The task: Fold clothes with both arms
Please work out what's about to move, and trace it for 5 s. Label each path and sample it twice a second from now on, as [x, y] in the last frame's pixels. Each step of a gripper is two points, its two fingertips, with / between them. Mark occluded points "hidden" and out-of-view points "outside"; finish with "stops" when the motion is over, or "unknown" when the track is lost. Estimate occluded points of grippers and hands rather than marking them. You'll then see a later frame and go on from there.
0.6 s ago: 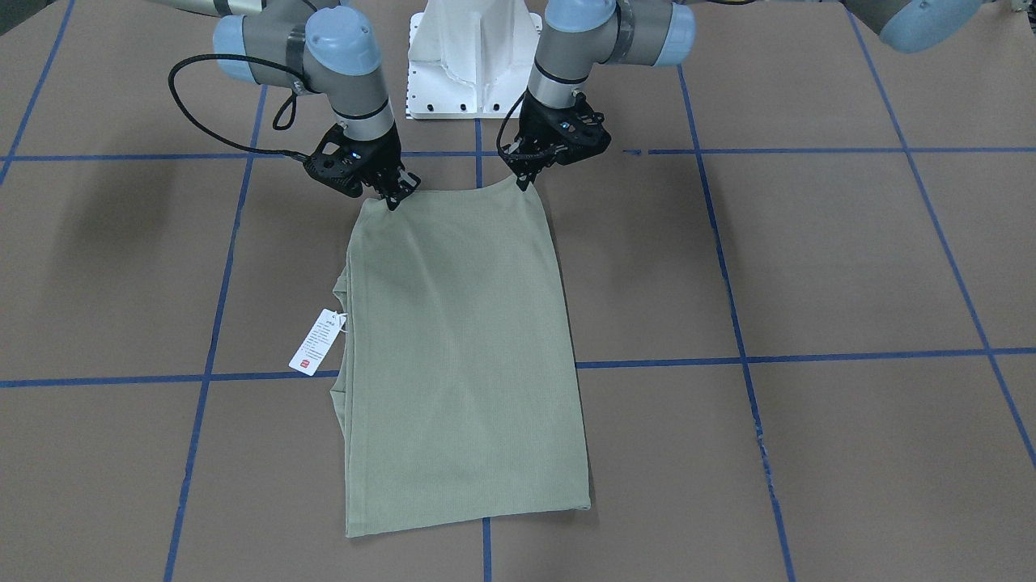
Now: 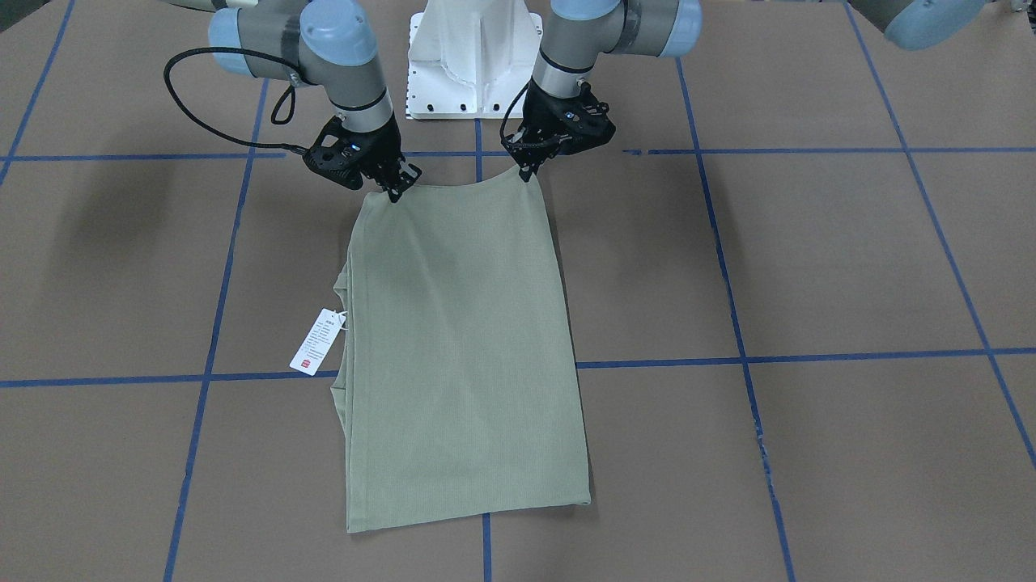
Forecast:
green folded shirt: [461, 357] [465, 331] [468, 304] [470, 302] [472, 322] [473, 328] [470, 335] stops
robot's left gripper: [528, 161]/[526, 161] [525, 104]/[522, 105] [529, 120]/[527, 120] [539, 200]/[536, 200] [549, 274]/[546, 275] [561, 333]/[558, 334] [625, 408]/[596, 422] [661, 400]/[604, 422] [778, 382]/[714, 387] [1010, 357]/[929, 345] outside
robot's right gripper: [406, 177]/[404, 176] [412, 120]/[410, 119] [399, 155]/[396, 154] [395, 227]/[392, 226] [410, 288]/[408, 286] [409, 342]/[407, 341] [405, 396]/[378, 374] [381, 422]/[333, 387] [224, 416]/[164, 394] outside outside

